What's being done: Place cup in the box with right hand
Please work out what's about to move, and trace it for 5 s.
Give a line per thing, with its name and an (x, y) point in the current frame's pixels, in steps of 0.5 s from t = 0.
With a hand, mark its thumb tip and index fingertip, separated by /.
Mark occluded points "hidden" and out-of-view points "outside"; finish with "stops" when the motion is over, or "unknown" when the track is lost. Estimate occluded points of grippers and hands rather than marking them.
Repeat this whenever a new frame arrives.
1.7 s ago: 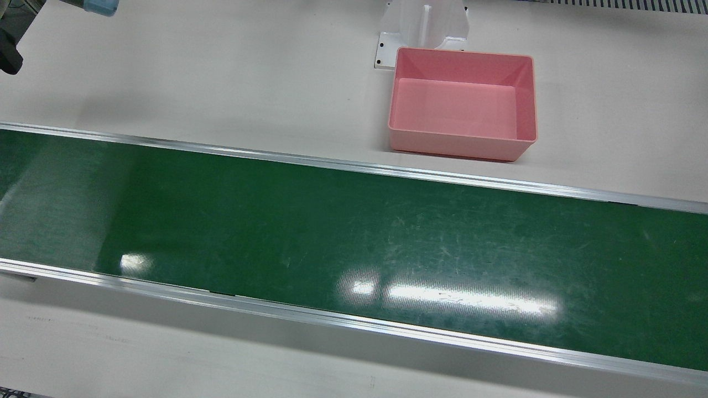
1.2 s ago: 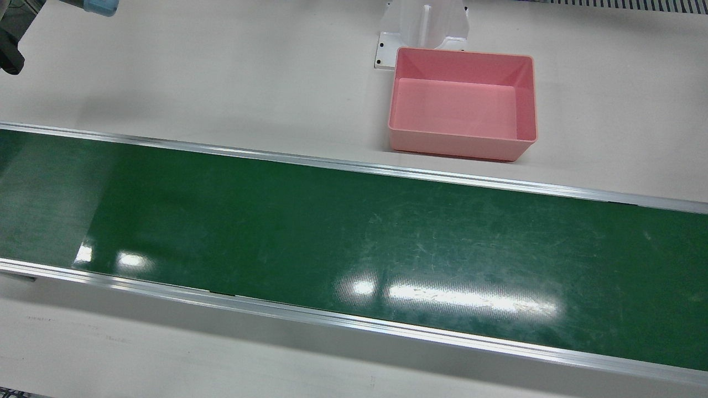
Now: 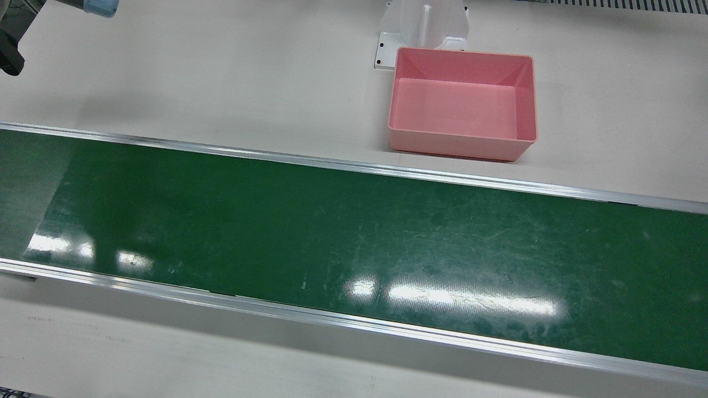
light blue plastic cup: hidden hidden hidden hidden hidden (707, 285) (700, 278) (682, 272) (664, 267) (643, 261) (613, 257)
five-fingered robot hand: outside outside outside outside outside (51, 106)/(28, 210) (69, 117)/(25, 225) (65, 123)/(17, 225) (58, 128)/(9, 223) (56, 132)/(5, 222) (68, 135)/(13, 226)

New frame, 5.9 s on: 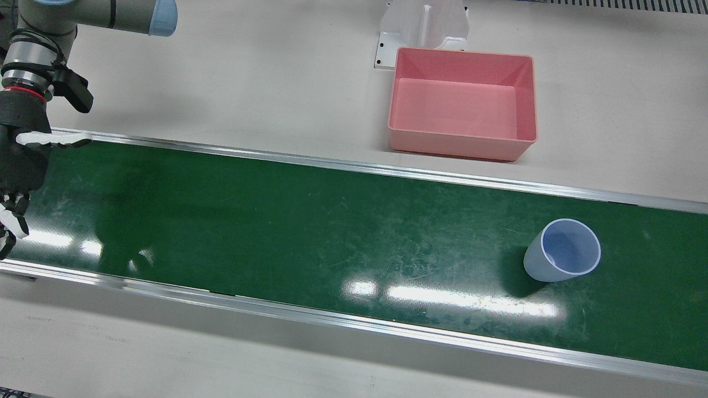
light blue plastic cup: (562, 250) (532, 246) (503, 242) (474, 237) (445, 233) (416, 229) (388, 225) (361, 222) (334, 219) (307, 215) (281, 212)
five-fingered robot hand: (90, 139)/(27, 233) (92, 140)/(29, 232) (94, 141)/(31, 231) (93, 141)/(30, 240) (88, 141)/(25, 256) (88, 140)/(27, 249) (88, 140)/(30, 237) (104, 143)/(52, 231) (142, 153)/(99, 235) (160, 159)/(122, 236) (170, 163)/(134, 236)

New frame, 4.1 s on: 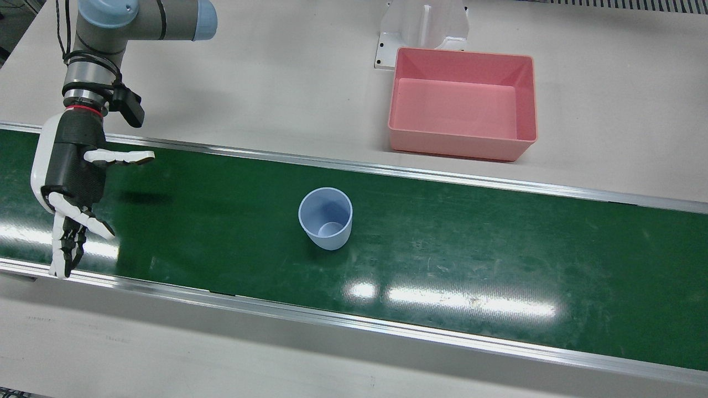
light blue plastic cup: (326, 218) (300, 214) (273, 211) (248, 208) (224, 205) (200, 202) (178, 199) (166, 187) (167, 162) (168, 136) (232, 86)
five-fingered robot hand: (153, 156)/(113, 235) (163, 160)/(125, 236) (173, 164)/(138, 236) (179, 164)/(139, 239) (184, 163)/(138, 241) (190, 163)/(136, 244) (196, 162)/(146, 240) (195, 153)/(155, 226) (183, 132)/(161, 200) (170, 111)/(167, 174) (241, 57)/(246, 123)

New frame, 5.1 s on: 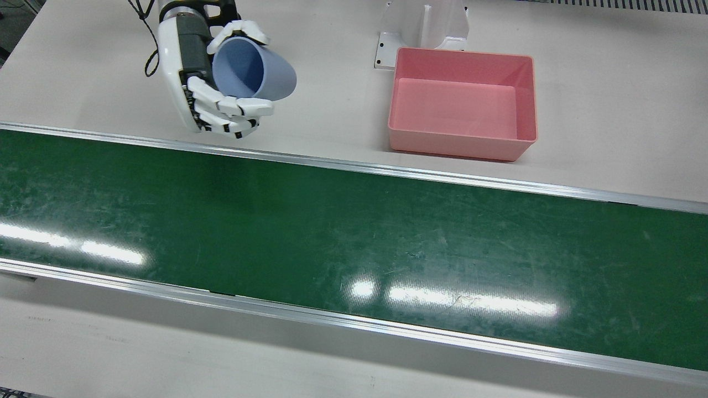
light blue plastic cup: (253, 72) (315, 52) (376, 32) (401, 46) (413, 55) (421, 53) (449, 80) (480, 111) (491, 122) stops
five-fingered robot hand: (265, 41)/(272, 108) (332, 26)/(343, 84) (399, 12)/(413, 60) (422, 28)/(440, 73) (431, 37)/(455, 77) (435, 37)/(469, 68) (424, 22)/(443, 51) (411, 6)/(412, 32) (283, 48)/(277, 85) (100, 116)/(94, 171) (7, 150)/(0, 216)

